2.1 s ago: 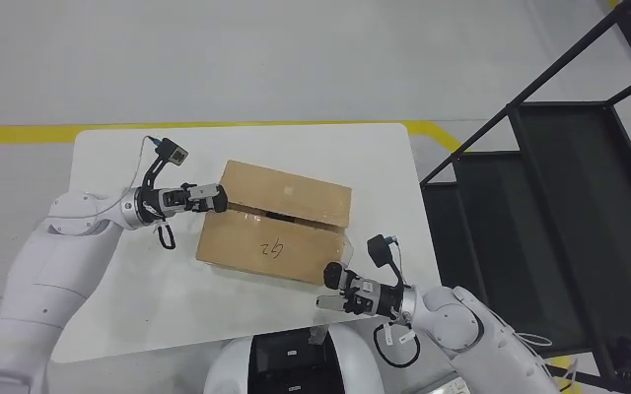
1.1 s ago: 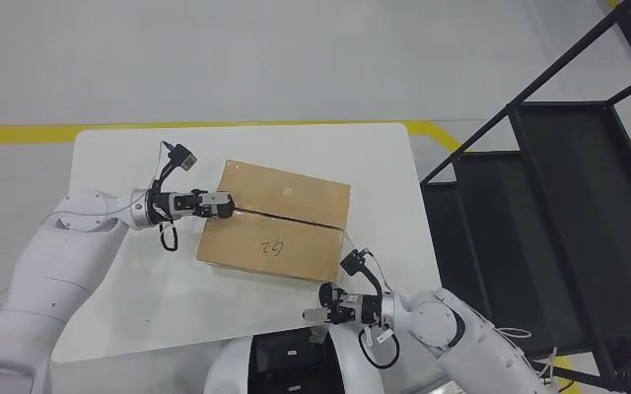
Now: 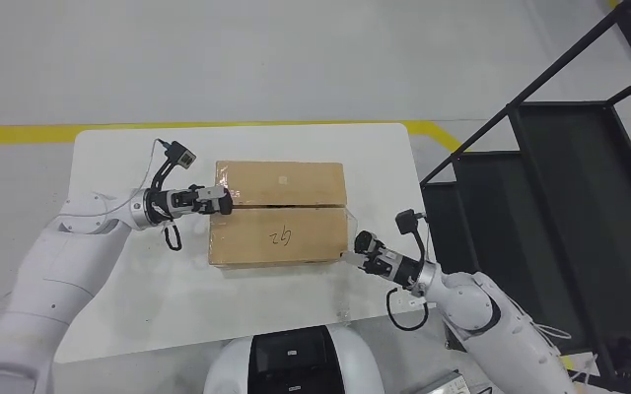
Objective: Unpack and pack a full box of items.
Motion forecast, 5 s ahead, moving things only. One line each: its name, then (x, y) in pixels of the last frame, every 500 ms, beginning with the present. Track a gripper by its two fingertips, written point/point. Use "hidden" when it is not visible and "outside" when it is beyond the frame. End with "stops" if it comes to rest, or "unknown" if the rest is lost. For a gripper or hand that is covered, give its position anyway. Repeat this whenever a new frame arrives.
clear packing tape strip: (349, 264) (348, 263) (350, 258) (363, 236) (371, 217) (374, 213) (375, 212) (375, 211) (376, 206) (373, 197) (360, 195)
robot's right gripper: (340, 256)/(356, 239) (324, 253)/(346, 236) (318, 237)/(343, 229) (334, 209)/(350, 211) (348, 201)/(366, 200) (348, 213)/(351, 223) (362, 194)/(356, 215) (370, 187)/(358, 210) (365, 194)/(364, 195) (375, 189)/(375, 190) (365, 196)/(365, 196)

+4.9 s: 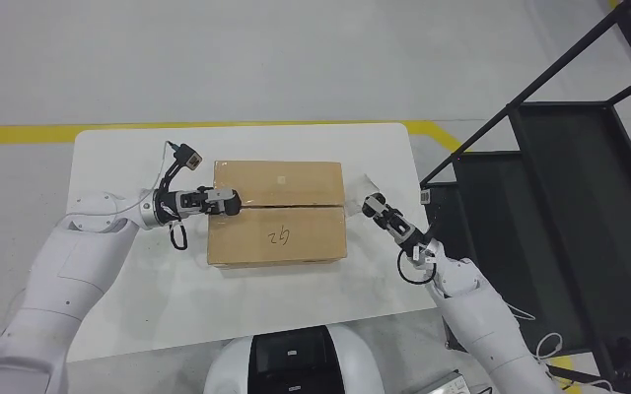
clear packing tape strip: (361, 195) (355, 196) (345, 199) (341, 201) (341, 201) (335, 202) (323, 204) (309, 203) (298, 203) (287, 206) (278, 210)
robot's left gripper: (240, 202)/(231, 193) (241, 203)/(233, 194) (241, 204)/(233, 194) (242, 204)/(233, 194) (242, 204)/(232, 194) (239, 201)/(226, 190) (239, 202)/(224, 190) (233, 185)/(209, 173) (212, 168)/(170, 154) (189, 158)/(134, 147) (178, 158)/(119, 149)
robot's right gripper: (365, 196)/(365, 196) (356, 199)/(356, 198) (337, 203)/(338, 202) (317, 210)/(319, 209) (307, 228)/(328, 202) (304, 205)/(323, 195) (283, 220)/(305, 194) (267, 236)/(289, 206) (253, 228)/(276, 205) (231, 226)/(256, 207) (214, 211)/(239, 202)

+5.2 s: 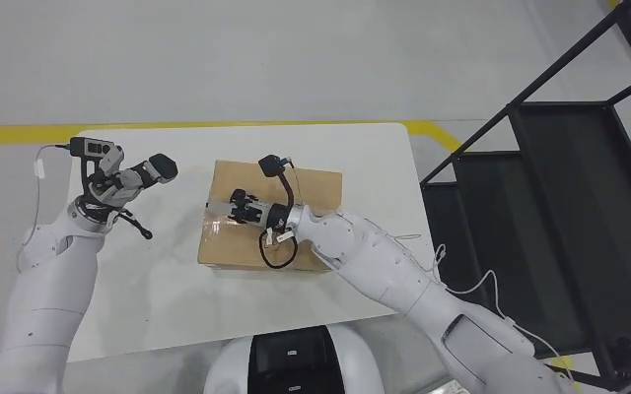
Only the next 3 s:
robot's left gripper: (174, 158)/(114, 150) (169, 158)/(104, 151) (189, 169)/(117, 156) (207, 192)/(139, 173) (233, 211)/(196, 182) (226, 199)/(205, 178) (196, 182)/(163, 161)
robot's right gripper: (207, 205)/(233, 199) (206, 207)/(226, 200) (280, 211)/(295, 209) (298, 205)/(307, 211) (343, 203)/(336, 206) (374, 208)/(361, 207) (393, 201)/(380, 197)

